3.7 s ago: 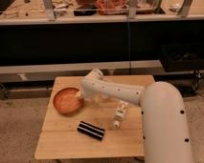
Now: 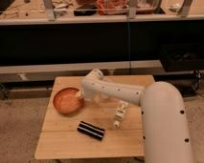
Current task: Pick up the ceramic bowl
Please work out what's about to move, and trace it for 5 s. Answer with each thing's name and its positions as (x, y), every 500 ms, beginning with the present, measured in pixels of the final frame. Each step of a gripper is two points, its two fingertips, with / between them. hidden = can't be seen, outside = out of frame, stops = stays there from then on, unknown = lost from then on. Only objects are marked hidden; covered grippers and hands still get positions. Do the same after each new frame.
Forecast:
orange ceramic bowl: (69, 101) (69, 101) (69, 100) (70, 100) (71, 99) (71, 99) stops
robot's right gripper: (94, 104)/(76, 101) (91, 104)/(80, 102) (85, 104)/(84, 104) (86, 104)/(83, 103) (85, 101)/(84, 101) (85, 100)/(84, 100) (86, 99)/(85, 99) (87, 98)/(86, 98) (87, 98)/(86, 98) (88, 98)/(85, 98) (85, 96)/(84, 96)

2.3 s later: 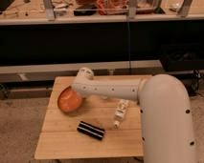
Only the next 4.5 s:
orange ceramic bowl: (71, 99) (72, 99) (72, 99) (73, 99) (74, 98) (73, 99) (71, 96) (69, 95) (69, 94) (69, 93)
robot's right gripper: (85, 100)/(84, 100) (86, 99)/(85, 99) (86, 99)/(85, 99) (87, 98)/(86, 98) (87, 98)/(86, 98) (87, 97)/(84, 97) (85, 94)/(83, 94) (83, 93)/(82, 93) (83, 92)/(82, 92) (84, 91)/(83, 91)

